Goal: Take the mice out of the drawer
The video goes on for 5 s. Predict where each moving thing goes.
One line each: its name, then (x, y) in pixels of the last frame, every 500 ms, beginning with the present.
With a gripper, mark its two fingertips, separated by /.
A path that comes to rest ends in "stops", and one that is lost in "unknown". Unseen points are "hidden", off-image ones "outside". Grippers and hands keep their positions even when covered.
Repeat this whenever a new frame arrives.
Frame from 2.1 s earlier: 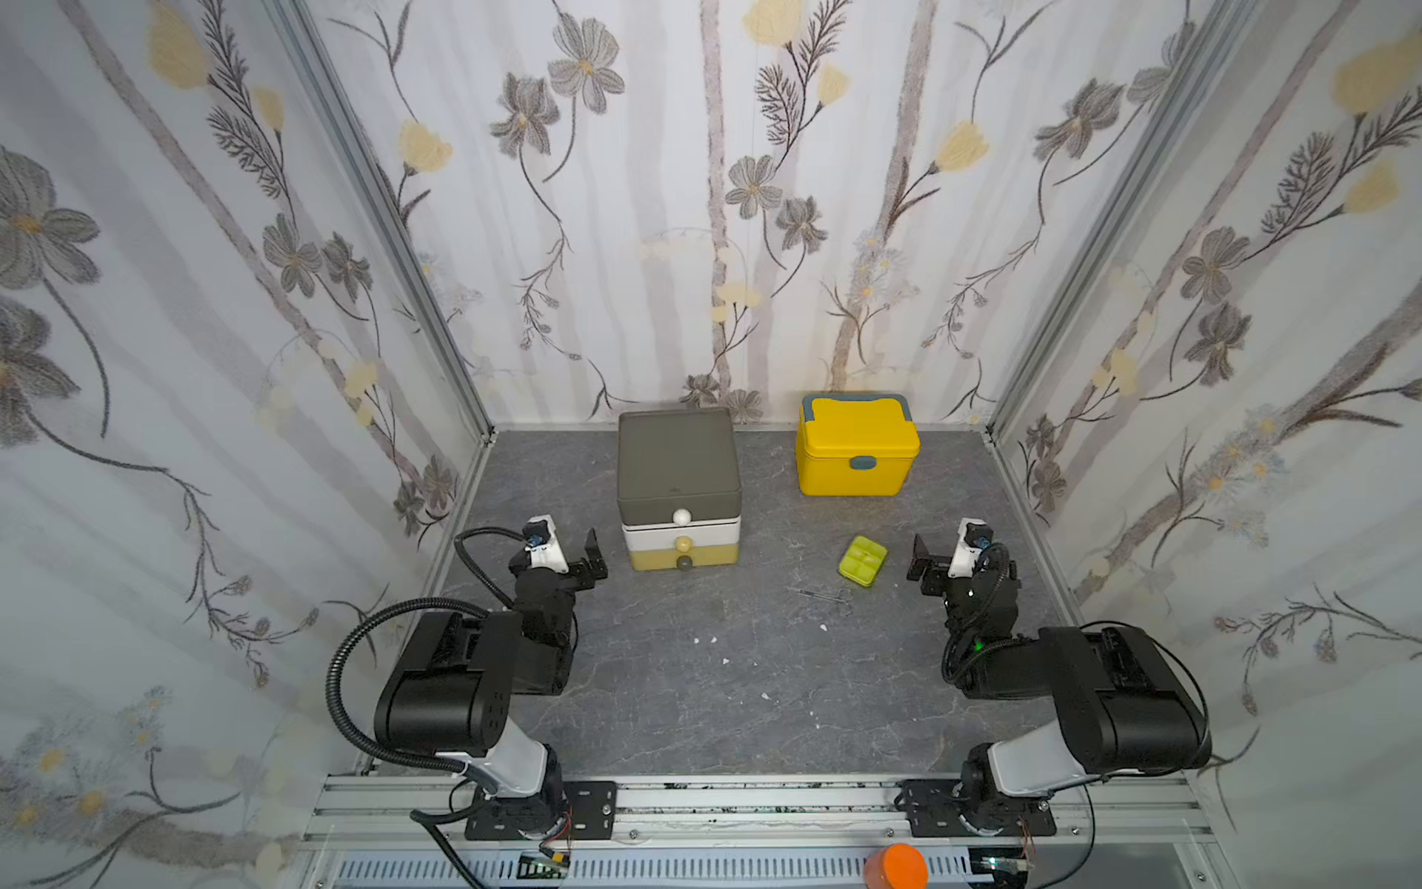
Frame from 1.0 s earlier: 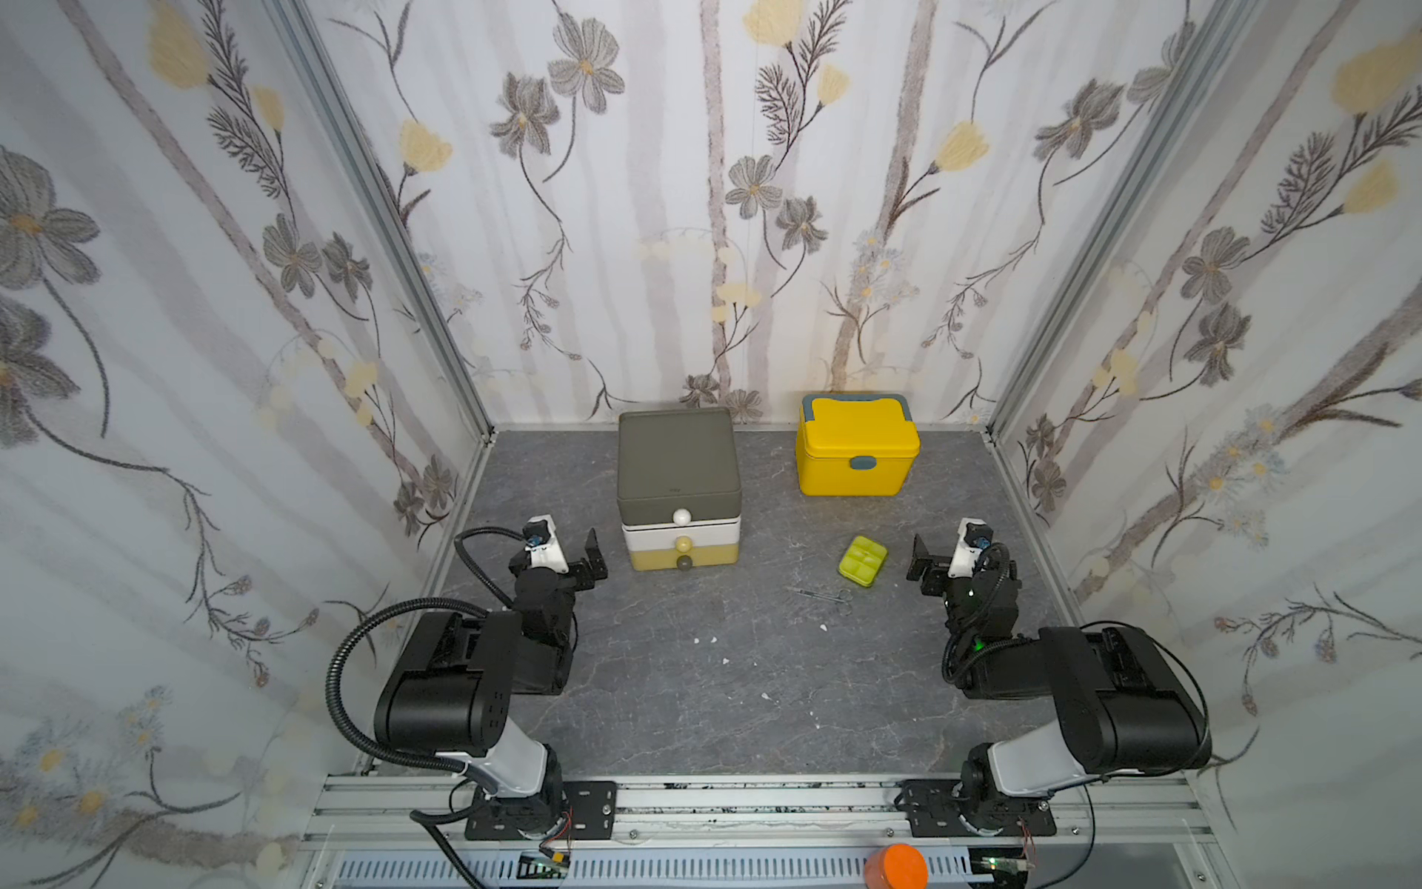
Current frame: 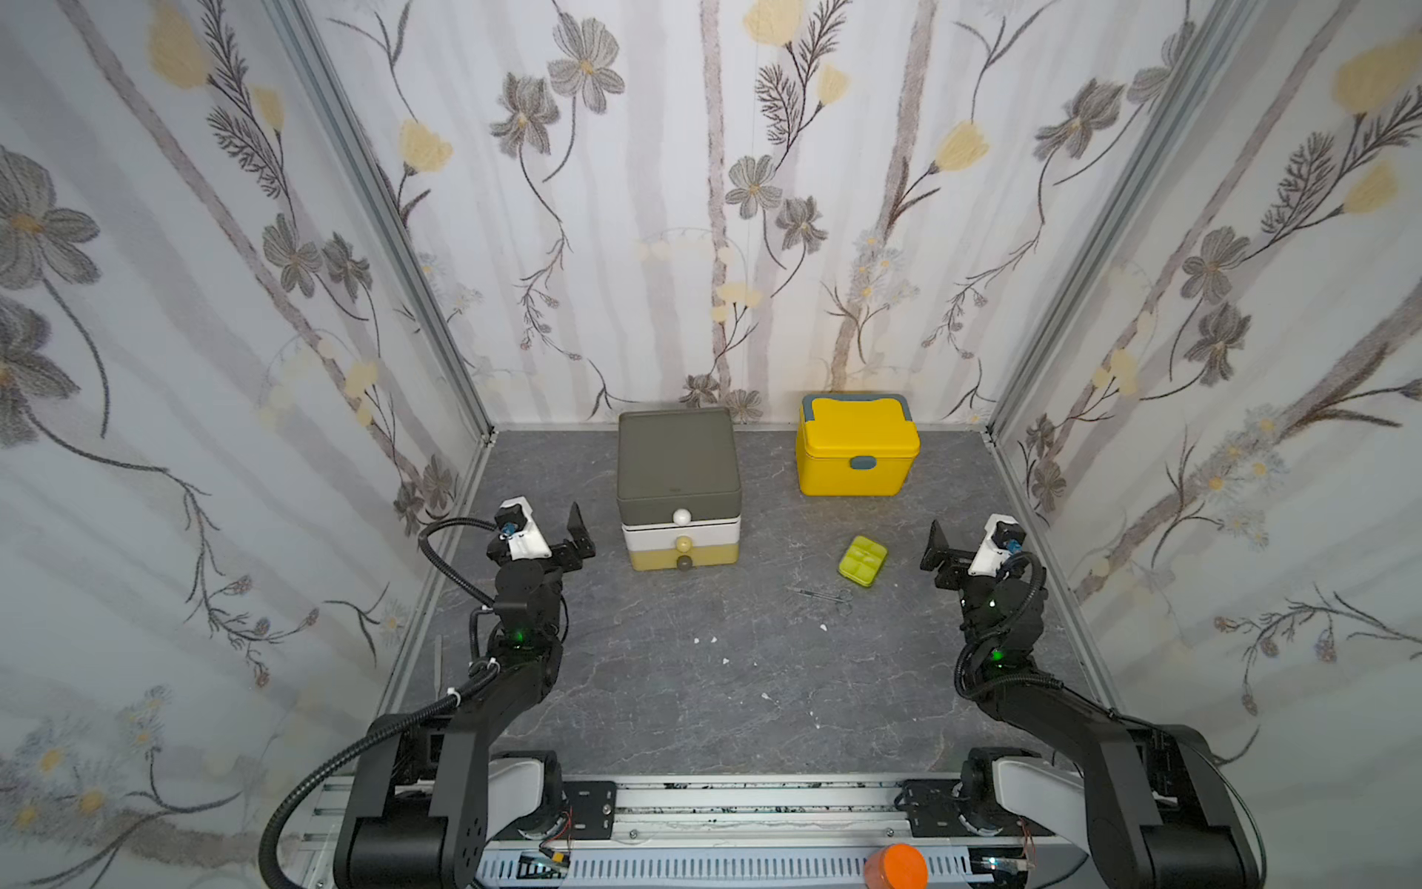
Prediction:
small three-drawer cabinet: (680, 491) (680, 491) (680, 491) (680, 491) (682, 493) (689, 499) (693, 502) (693, 502) (693, 502) (693, 505) (706, 523)
olive drawer with white knob: (680, 478) (680, 478) (680, 478) (680, 478) (682, 480) (689, 487) (693, 491) (693, 491) (693, 491) (693, 493) (706, 510)
robot's left gripper: (511, 521)/(568, 506) (500, 518)/(541, 482) (566, 478)/(602, 448) (608, 474)/(642, 444) (620, 483)/(656, 456) (638, 514)/(675, 487) (641, 512)/(683, 487) (572, 452)/(619, 425) (609, 422)/(648, 403) (629, 441)/(665, 426) (636, 478)/(673, 465)
robot's right gripper: (935, 522)/(993, 531) (916, 498)/(959, 521) (797, 471)/(835, 487) (725, 446)/(764, 461) (699, 445)/(738, 458) (700, 452)/(741, 459) (720, 447)/(762, 453) (758, 471)/(796, 483) (739, 462)/(775, 476) (731, 467)/(767, 483) (770, 465)/(809, 486)

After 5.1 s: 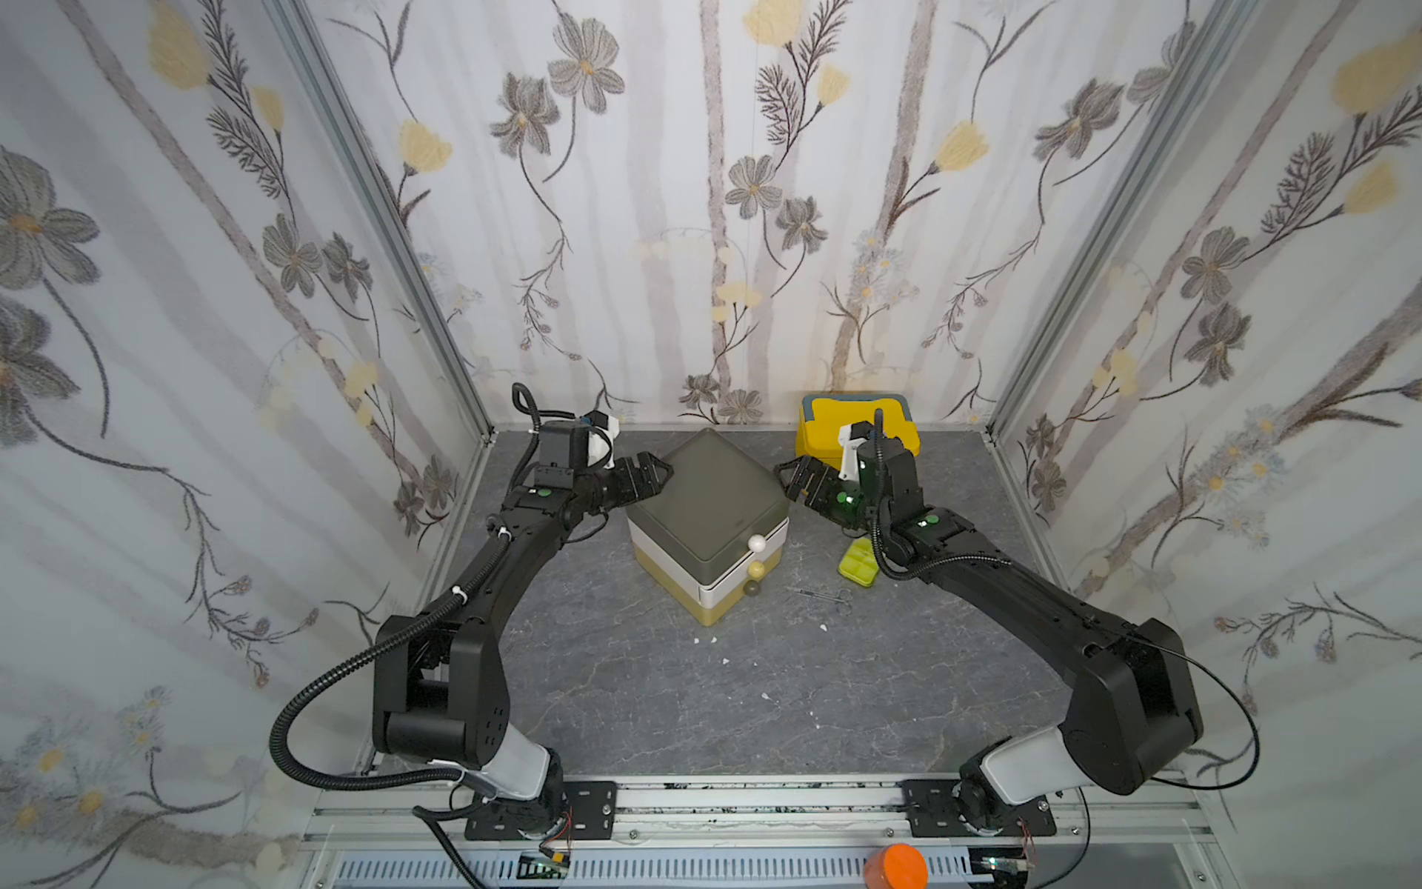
small three-drawer cabinet: (709, 527) (701, 530) (692, 534) (687, 536) (687, 536) (686, 536) (670, 537) stops
olive drawer with white knob: (709, 513) (702, 517) (694, 520) (689, 522) (689, 522) (688, 522) (672, 522) (670, 522) (671, 522) (693, 529) (723, 537)
robot's left gripper: (635, 483)/(672, 469) (631, 497)/(669, 483) (611, 520)/(653, 503) (607, 507)/(652, 489) (649, 512)/(693, 495) (650, 508)/(697, 489) (649, 505)/(697, 485) (648, 516)/(696, 496) (643, 517)/(691, 497) stops
robot's right gripper: (775, 470)/(813, 490) (751, 484)/(787, 502) (716, 498)/(751, 512) (763, 503)/(788, 519) (763, 517)/(773, 528) (744, 519)/(751, 530) (728, 529)/(733, 538) (725, 532)/(729, 540) (727, 535)/(730, 541) (753, 542)/(756, 548) (786, 549)/(788, 555)

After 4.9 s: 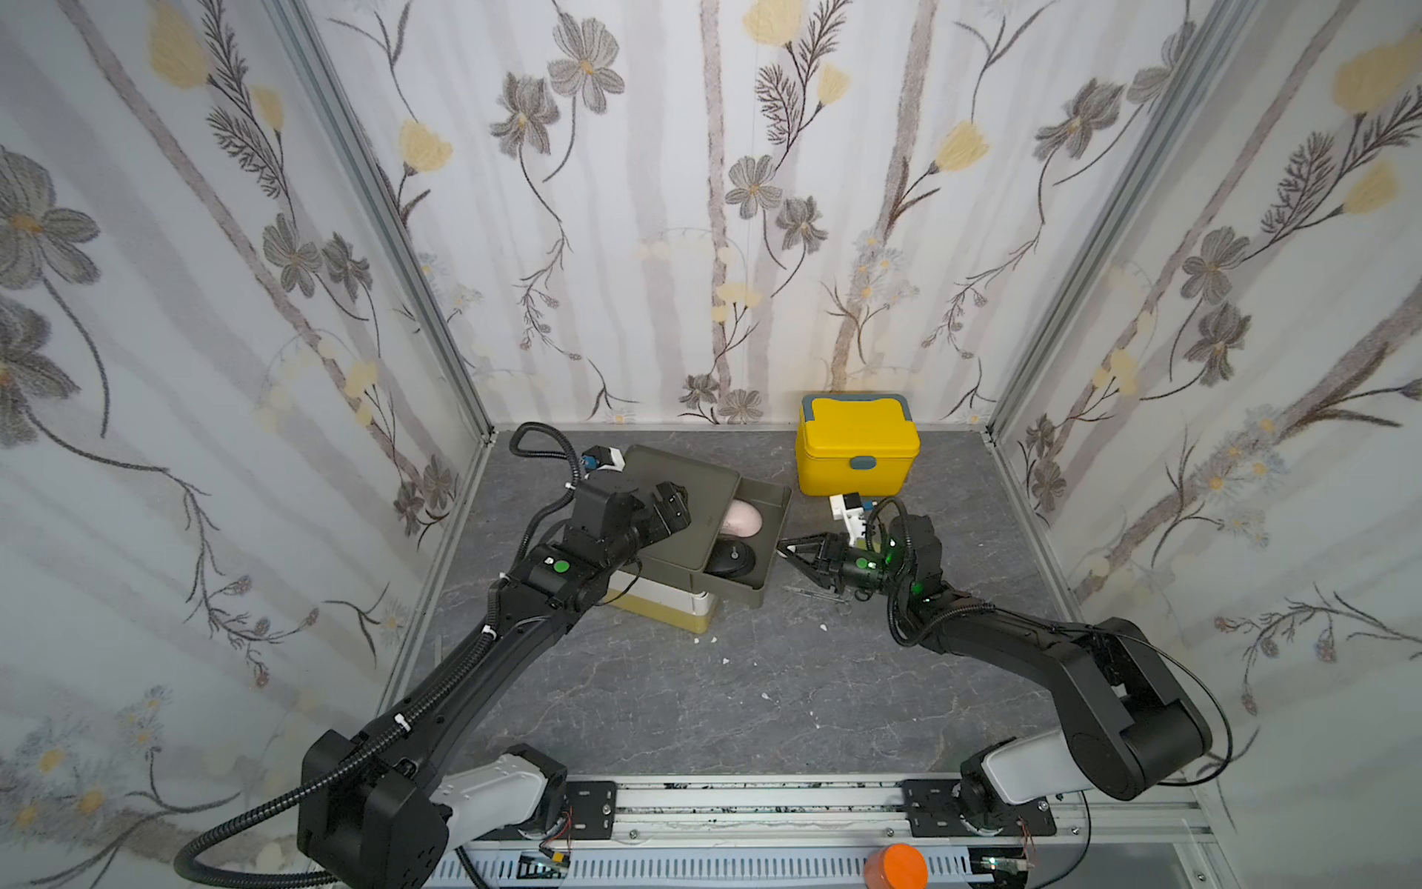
robot's right gripper: (780, 547)/(782, 553) (797, 552)/(800, 558) (802, 550)/(807, 560) (824, 508)/(841, 519) (753, 496)/(786, 482) (735, 519)/(764, 487) (739, 532)/(764, 494) stops

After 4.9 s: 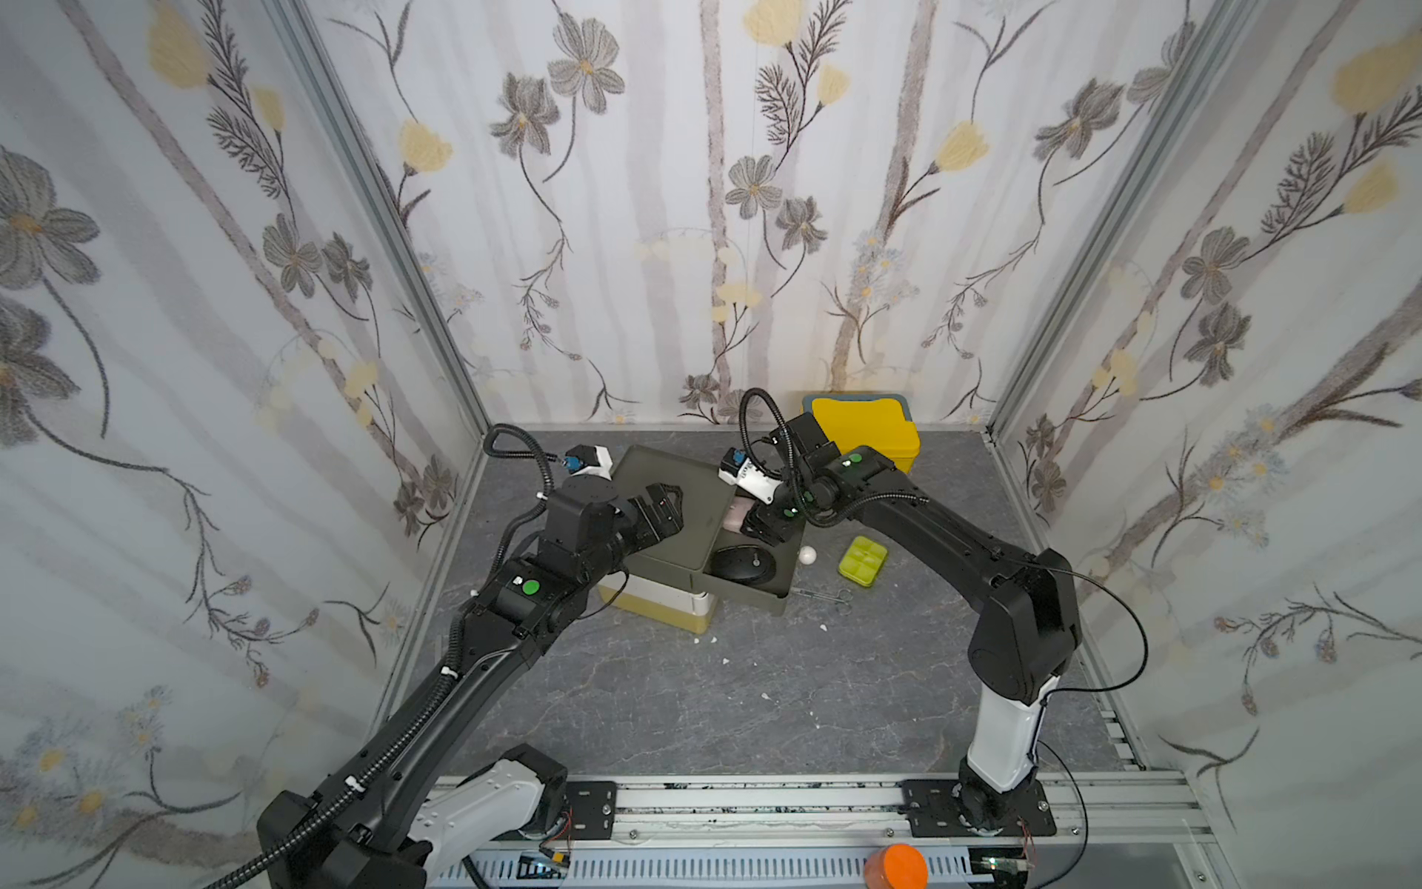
pink computer mouse: (755, 516) (758, 509) (764, 502) (814, 528) (863, 555) (902, 581) (902, 607) stops
robot's left gripper: (627, 513)/(678, 491) (627, 512)/(679, 490) (629, 510)/(680, 488) (642, 510)/(692, 491) (684, 519)/(737, 508) (676, 519)/(730, 508) (671, 517)/(727, 506) (668, 516)/(723, 505) (657, 509)/(714, 497) (629, 529)/(685, 513) (623, 549)/(677, 529)
robot's right gripper: (745, 530)/(762, 502) (746, 525)/(761, 500) (757, 517)/(775, 493) (804, 506)/(828, 487) (882, 541)/(914, 540) (886, 582)/(918, 584) (887, 610)/(919, 610) (885, 611)/(922, 612) (877, 547)/(920, 549) (773, 542)/(808, 513) (750, 558)/(772, 517)

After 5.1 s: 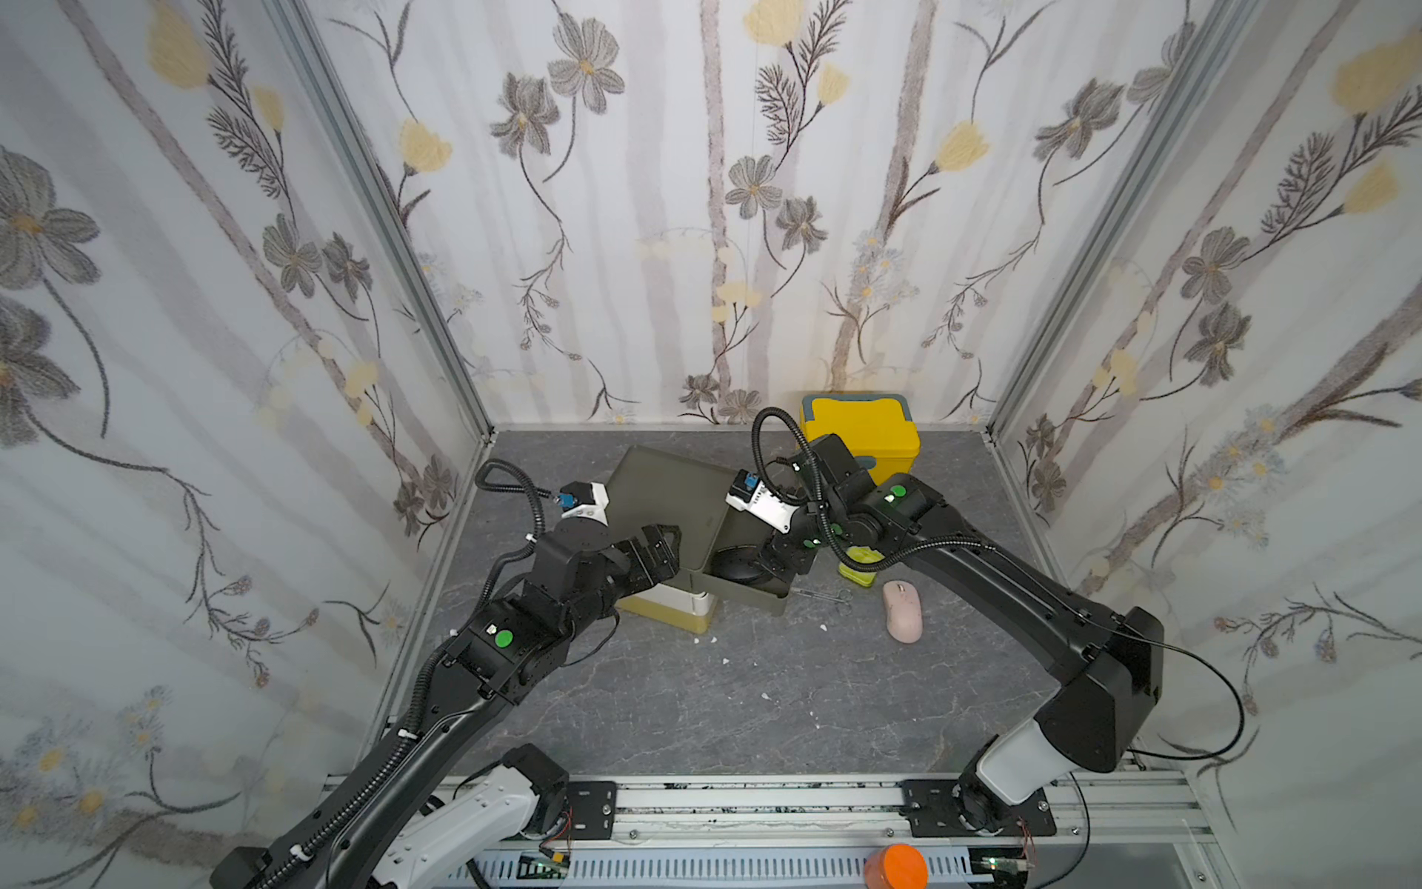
black computer mouse: (744, 562) (744, 562) (747, 560) (751, 555) (756, 548) (769, 533) (814, 545) (867, 563) (873, 609) (864, 631) (862, 632)
robot's left gripper: (624, 551)/(677, 531) (623, 552)/(676, 532) (622, 551)/(675, 531) (623, 551)/(675, 530) (623, 549)/(676, 528) (624, 545)/(676, 524) (632, 538)/(684, 518) (660, 538)/(713, 524) (652, 544)/(706, 531) stops
robot's right gripper: (749, 562)/(769, 520) (740, 579)/(756, 538) (743, 566)/(760, 529) (740, 571)/(757, 534) (745, 562)/(760, 533) (757, 542)/(774, 518) (777, 509)/(801, 490) (852, 546)/(886, 540) (859, 606)/(891, 608) (850, 634)/(883, 635) (848, 632)/(881, 633)

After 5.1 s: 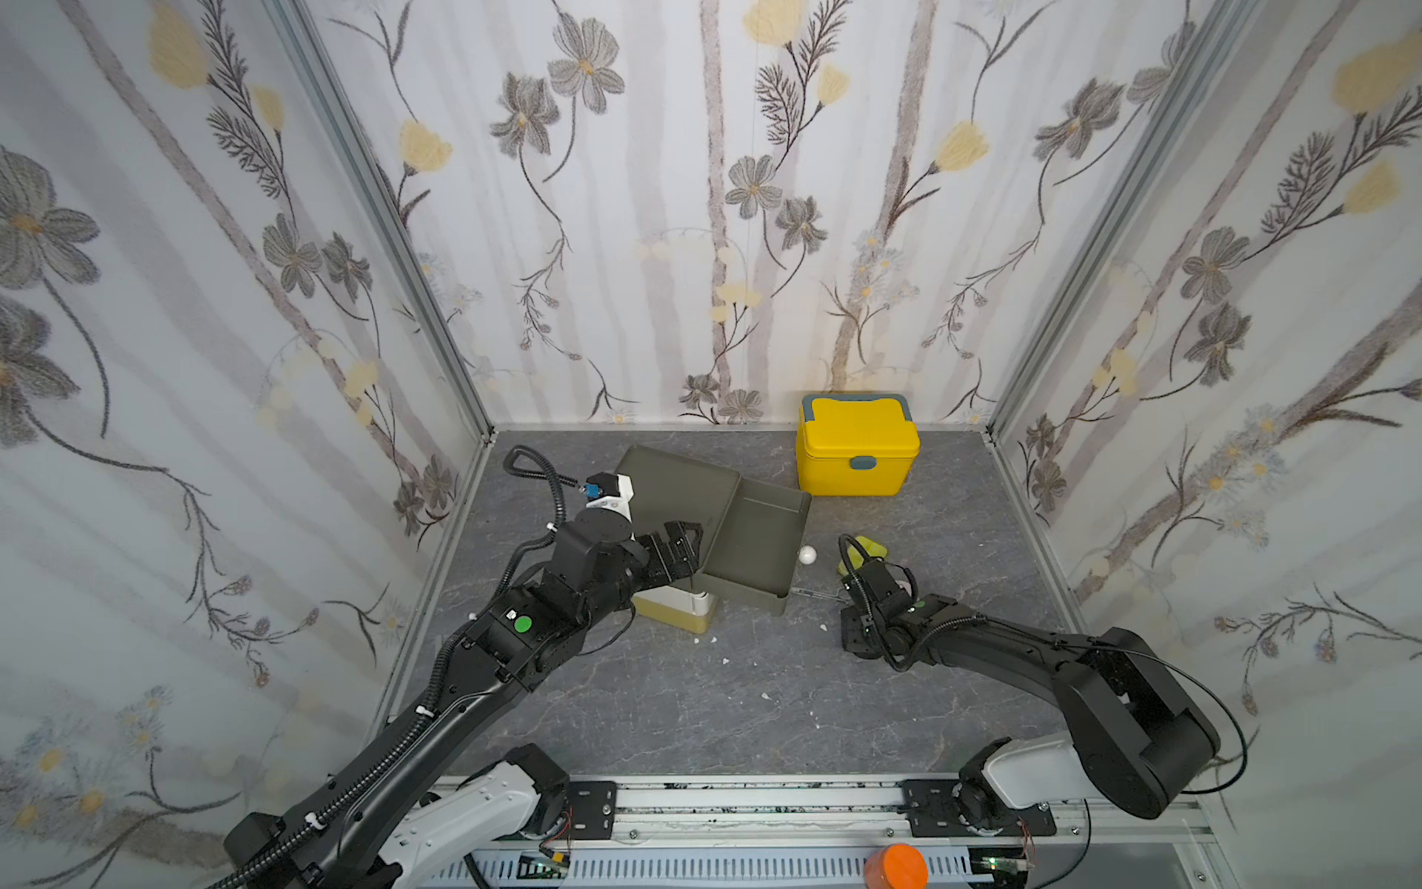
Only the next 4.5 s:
olive drawer with white knob: (742, 540) (742, 540) (742, 540) (727, 537) (708, 533) (680, 526) (660, 520) stops
robot's left gripper: (645, 543)/(699, 529) (644, 543)/(698, 528) (642, 528)/(697, 513) (595, 510)/(653, 491) (603, 523)/(658, 505) (604, 524)/(658, 504) (605, 522)/(658, 502) (626, 513)/(680, 496) (643, 519)/(697, 503) (639, 520)/(694, 503)
robot's right gripper: (847, 630)/(881, 631) (842, 620)/(880, 621) (858, 581)/(898, 585) (811, 559)/(842, 557) (776, 543)/(806, 539) (736, 528)/(761, 525) (708, 515)/(730, 512) (740, 524)/(759, 525) (743, 550)/(751, 560) (722, 539)/(727, 550)

